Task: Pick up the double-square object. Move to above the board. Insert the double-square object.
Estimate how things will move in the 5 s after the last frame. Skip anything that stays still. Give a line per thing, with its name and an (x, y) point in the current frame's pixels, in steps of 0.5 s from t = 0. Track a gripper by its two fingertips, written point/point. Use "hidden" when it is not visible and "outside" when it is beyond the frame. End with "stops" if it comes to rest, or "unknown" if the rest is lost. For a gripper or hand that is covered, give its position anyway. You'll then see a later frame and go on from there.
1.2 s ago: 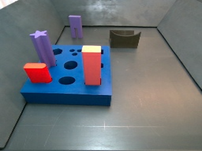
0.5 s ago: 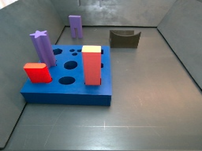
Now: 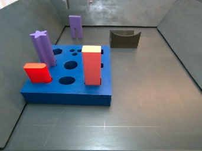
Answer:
purple double-square peg: (76, 27) (76, 27) (76, 27) (75, 27) (73, 26) (71, 26) (70, 26) (73, 18) (73, 9) (73, 1) hidden
gripper: (88, 10)/(70, 10) (81, 17)/(64, 17) (81, 20)/(64, 20) (81, 23)/(64, 22) (77, 23)/(67, 23) (75, 24)/(67, 23) (74, 23)/(67, 23) (77, 15)/(69, 15) (77, 4)/(69, 4) outside outside

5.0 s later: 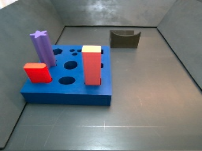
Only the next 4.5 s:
purple double-square peg: hidden hidden hidden (96, 0) (99, 1) (98, 8) (97, 21) (101, 40) (99, 49) (95, 51)
gripper: outside outside outside outside outside outside (105, 14)/(90, 14) (109, 36)/(95, 36) (107, 45)/(94, 45) (101, 47)/(88, 47)

